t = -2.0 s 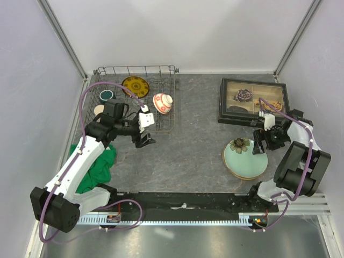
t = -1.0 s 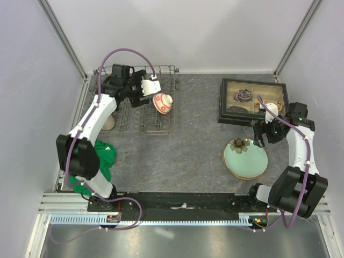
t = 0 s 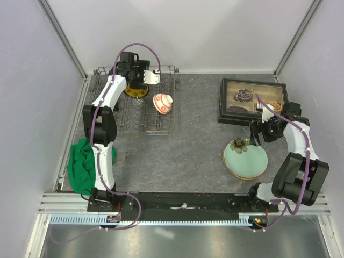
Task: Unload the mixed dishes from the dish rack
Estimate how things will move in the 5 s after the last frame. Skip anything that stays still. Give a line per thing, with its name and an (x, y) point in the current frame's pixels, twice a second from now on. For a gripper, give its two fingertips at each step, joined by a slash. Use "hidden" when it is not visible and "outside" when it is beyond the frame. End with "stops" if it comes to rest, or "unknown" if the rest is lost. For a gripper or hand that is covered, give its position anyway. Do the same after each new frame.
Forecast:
yellow patterned plate: (135, 87) (135, 87) (135, 87) (135, 87) (134, 86) (133, 85) (141, 93) (159, 112) (169, 120) (172, 122) (181, 123)
robot's left gripper: (140, 67)/(140, 83) (138, 73)/(137, 85) (139, 78)/(138, 84) (138, 81)/(137, 84) (136, 83)/(136, 83) (134, 75)/(134, 75) (139, 87)/(139, 87) (158, 106)/(158, 106) (166, 112)/(166, 112) (169, 114)/(169, 114) (168, 107)/(170, 123)
robot's right gripper: (250, 143)/(265, 137) (250, 144)/(264, 138) (249, 145)/(264, 140) (249, 146)/(263, 141) (249, 146)/(264, 140) (249, 145)/(264, 139) (236, 134)/(249, 124) (204, 126)/(212, 111) (184, 128)/(191, 111) (184, 119)/(184, 119) (189, 119)/(189, 119)

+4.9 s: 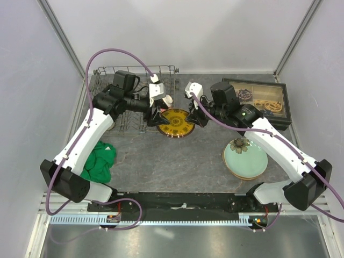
yellow patterned plate: (176, 123) (203, 124) (224, 136) (240, 147) (245, 156) stops
robot's left gripper: (169, 109)/(170, 122) (165, 107)/(167, 128) (163, 117)/(165, 136) (163, 119)/(164, 137) (163, 120)/(165, 138) (162, 121)/(164, 138) (162, 122)/(164, 139) (162, 123)/(164, 140) (155, 120)/(159, 138) (124, 105)/(135, 120) (100, 101)/(115, 111)
robot's right gripper: (186, 118)/(186, 118) (214, 121)/(214, 121) (239, 134)/(239, 134) (251, 146)/(251, 146) (254, 155)/(254, 155) (253, 156)/(254, 155) (252, 156)/(257, 153) (254, 154)/(261, 150) (255, 151)/(265, 145) (248, 143)/(260, 134) (239, 136)/(253, 127)

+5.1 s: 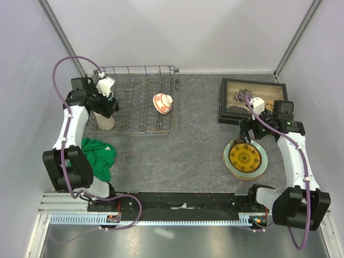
tall beige cup: (104, 118) (104, 118) (104, 118) (105, 117) (107, 111) (111, 103) (133, 105) (158, 112) (166, 111) (169, 113) (170, 116)
robot's left gripper: (98, 102)/(113, 111) (93, 105)/(109, 112) (95, 107)/(110, 114) (100, 109)/(111, 114) (101, 109)/(112, 114) (101, 94)/(112, 100) (126, 95)/(132, 102) (154, 102)/(153, 110) (162, 100)/(160, 106) (165, 102)/(162, 108) (167, 109)/(164, 115)
robot's right gripper: (239, 137)/(253, 128) (238, 137)/(252, 129) (238, 137)/(252, 128) (237, 138)/(252, 129) (237, 139)/(251, 130) (235, 133)/(249, 124) (216, 121)/(228, 110) (191, 116)/(201, 102) (181, 117)/(190, 102) (176, 119)/(184, 106) (177, 111)/(181, 105)

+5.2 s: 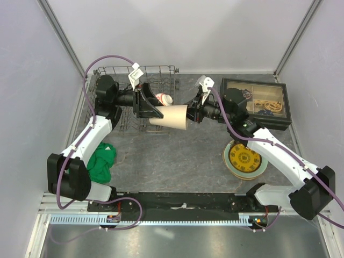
tall beige cup: (170, 117) (171, 119) (186, 121) (201, 122) (210, 127) (212, 134) (209, 136) stops
robot's left gripper: (167, 110)/(164, 116) (164, 110)/(161, 118) (147, 99)/(146, 106) (136, 101)/(143, 108) (130, 107)/(139, 115) (128, 109)/(138, 117) (129, 110)/(138, 118) (129, 110)/(138, 119) (126, 110)/(136, 118) (116, 99)/(128, 108) (107, 102)/(122, 105)
robot's right gripper: (177, 110)/(179, 108) (180, 112)/(180, 112) (194, 113)/(194, 113) (210, 114)/(210, 114) (216, 125)/(216, 125) (219, 129)/(219, 129) (215, 131)/(215, 131) (212, 131)/(215, 129) (209, 128)/(215, 121) (210, 123)/(219, 113) (212, 118)/(222, 107)

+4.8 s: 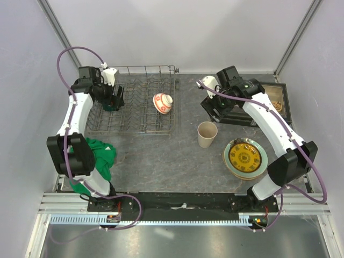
robot's left gripper: (108, 99)/(123, 104) (107, 103)/(123, 103) (109, 105)/(124, 104) (109, 105)/(124, 101) (106, 107)/(121, 102) (105, 108)/(120, 102) (106, 111)/(118, 107) (109, 112)/(116, 110) (110, 109)/(116, 108) stops
robot's right gripper: (212, 120)/(222, 109) (212, 120)/(222, 110) (211, 124)/(221, 113) (212, 126)/(221, 116) (212, 128)/(221, 117) (211, 130)/(221, 119) (212, 131)/(221, 121) (212, 133)/(221, 122) (212, 135)/(220, 124) stops

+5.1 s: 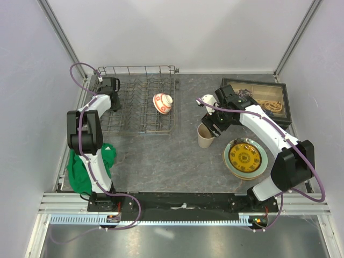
dark green mug: (109, 101) (109, 101) (111, 99) (115, 95) (121, 92) (127, 88) (136, 84) (143, 82) (149, 81) (154, 81) (159, 88)
robot's left gripper: (113, 109)/(116, 108) (113, 108)/(115, 108) (113, 109)/(115, 109) (116, 106)/(118, 106) (119, 100)/(121, 100) (124, 100)/(126, 100) (135, 97)/(136, 97) (143, 97)/(144, 96) (147, 96)/(147, 95) (154, 98)/(154, 97) (158, 104)/(158, 104)
robot's right gripper: (212, 135)/(221, 125) (212, 136)/(221, 126) (212, 138)/(221, 128) (213, 138)/(221, 128) (212, 136)/(222, 125) (211, 128)/(222, 117) (208, 119)/(220, 106) (203, 106)/(216, 93) (196, 101)/(208, 88) (187, 97)/(198, 84) (176, 96)/(186, 84)

